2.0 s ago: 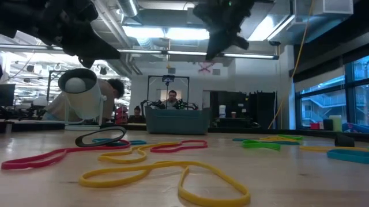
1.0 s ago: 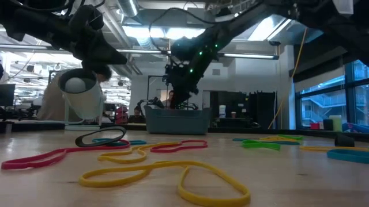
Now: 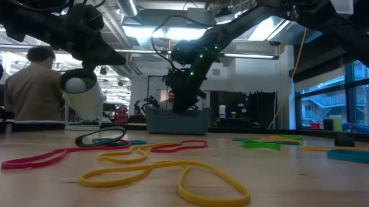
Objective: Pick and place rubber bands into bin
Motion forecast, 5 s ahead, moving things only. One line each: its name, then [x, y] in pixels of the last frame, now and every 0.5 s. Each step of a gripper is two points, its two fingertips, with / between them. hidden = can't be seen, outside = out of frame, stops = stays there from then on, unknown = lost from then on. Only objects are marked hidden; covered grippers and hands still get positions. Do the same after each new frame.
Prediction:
robot's left gripper: [126, 62]/[126, 62] [118, 72]/[118, 72] [112, 77]/[112, 77] [110, 68]/[110, 68] [64, 81]/[64, 81] outside outside [35, 99]/[35, 99] [144, 63]/[144, 63] [178, 89]/[178, 89] [175, 121]/[176, 121]
robot's right gripper: [174, 111]/[179, 112] [175, 112]/[182, 114] [174, 96]/[175, 96] [187, 55]/[187, 55] [251, 36]/[251, 36] [293, 29]/[293, 29] [335, 22]/[334, 23] [367, 31]/[366, 32] [352, 54]/[352, 54] [293, 79]/[293, 79] [273, 85]/[273, 85]

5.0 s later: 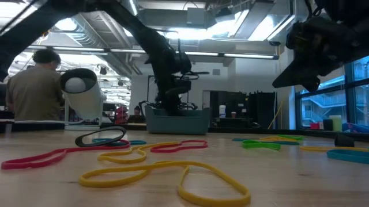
robot's left gripper: [175, 121]/[176, 121] [175, 111]/[178, 110] [185, 83]/[185, 83] [155, 80]/[155, 80] [122, 90]/[122, 90] [114, 83]/[114, 83] [107, 82]/[107, 82] [97, 92]/[97, 92] [90, 104]/[90, 104] [89, 98]/[89, 98] [94, 92]/[94, 92]
robot's right gripper: [273, 85]/[273, 85] [270, 85]/[270, 85] [270, 84]/[270, 85] [266, 79]/[266, 81] [264, 104]/[268, 105] [289, 136]/[303, 134] [297, 142]/[298, 142] [276, 100]/[276, 100] [215, 65]/[215, 65] [228, 62]/[228, 62] [283, 98]/[285, 99]

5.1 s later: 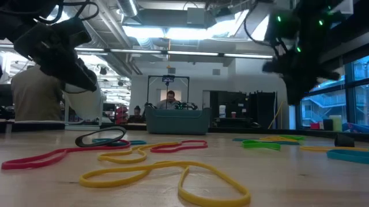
green rubber band: [290, 137] [291, 137] [292, 135] [259, 120] [204, 101] [170, 108] hidden hidden hidden hidden hidden
robot's left gripper: [96, 89]/[96, 89] [106, 75]/[106, 75] [108, 74]/[108, 74] [108, 74]/[108, 74] [107, 76]/[107, 76] [99, 73]/[99, 73] [93, 75]/[93, 75] [92, 75]/[92, 75] [94, 73]/[94, 73] [20, 107]/[19, 107] outside
robot's right gripper: [289, 105]/[292, 106] [302, 140]/[311, 140] [297, 138]/[297, 138] [262, 92]/[262, 92] [203, 78]/[203, 78] [166, 107]/[167, 107] [166, 110]/[172, 111] [168, 76]/[170, 77] [198, 52]/[198, 52] [266, 41]/[266, 41] [278, 38]/[278, 38]

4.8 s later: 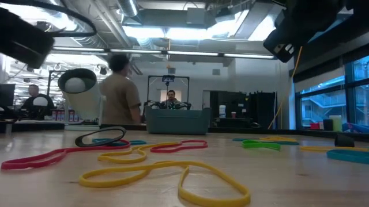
red rubber band: hidden hidden hidden [50, 100] [145, 84] [171, 85] [178, 103] hidden hidden hidden hidden
robot's left gripper: outside outside outside [87, 78]/[88, 78] [157, 58]/[158, 58] [177, 61]/[177, 61] [191, 99]/[191, 99] [188, 114]/[190, 114] [169, 114]/[174, 114] [176, 99]/[176, 99] [148, 79]/[148, 79]
robot's right gripper: [274, 40]/[274, 41] [288, 33]/[287, 33] [294, 30]/[293, 31] [300, 36]/[300, 36] [262, 63]/[262, 63] [238, 78]/[238, 78] [235, 81]/[235, 81] [236, 83]/[236, 84] [245, 90]/[245, 90] [256, 95]/[256, 95] [243, 87]/[243, 88]

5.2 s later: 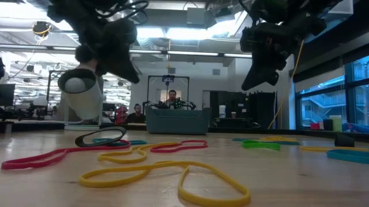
thin blue rubber band: [266, 141] [266, 141] [266, 141] [266, 141] [265, 136] [255, 110] [216, 77] [188, 108] hidden hidden hidden
robot's left gripper: [138, 83]/[138, 83] [122, 84]/[122, 84] [122, 82]/[122, 82] [123, 81]/[123, 81] [128, 76]/[128, 76] [124, 79]/[124, 79] [112, 93]/[112, 93] [111, 71]/[111, 71] [102, 77]/[102, 77] [102, 74]/[102, 74] [113, 62]/[113, 62]
robot's right gripper: [243, 88]/[243, 89] [267, 99]/[267, 99] [296, 112]/[298, 113] [291, 137]/[291, 136] [294, 144]/[294, 143] [276, 82]/[276, 82] [215, 54]/[215, 54] [187, 91]/[187, 91] [180, 105]/[184, 105] [182, 85]/[186, 86] [214, 46]/[214, 47]

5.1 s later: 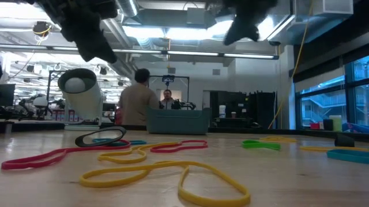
teal rubber band: [119, 142] [119, 142] [119, 142] [119, 142] [118, 139] [134, 119] [163, 89] [173, 111] hidden hidden hidden
robot's left gripper: [115, 62]/[115, 62] [115, 91]/[115, 90] [111, 122]/[111, 122] [109, 130]/[109, 131] [101, 146]/[101, 147] [133, 77]/[133, 77] [172, 60]/[172, 60] [173, 107]/[173, 107] [168, 116]/[169, 116] [167, 91]/[169, 90] [168, 69]/[168, 69]
robot's right gripper: [225, 43]/[225, 44] [307, 65]/[307, 66] [330, 62]/[329, 63] [333, 61]/[333, 62] [334, 62]/[333, 63] [328, 63]/[326, 64] [292, 67]/[292, 68] [266, 78]/[266, 78] [262, 80]/[263, 80] stops

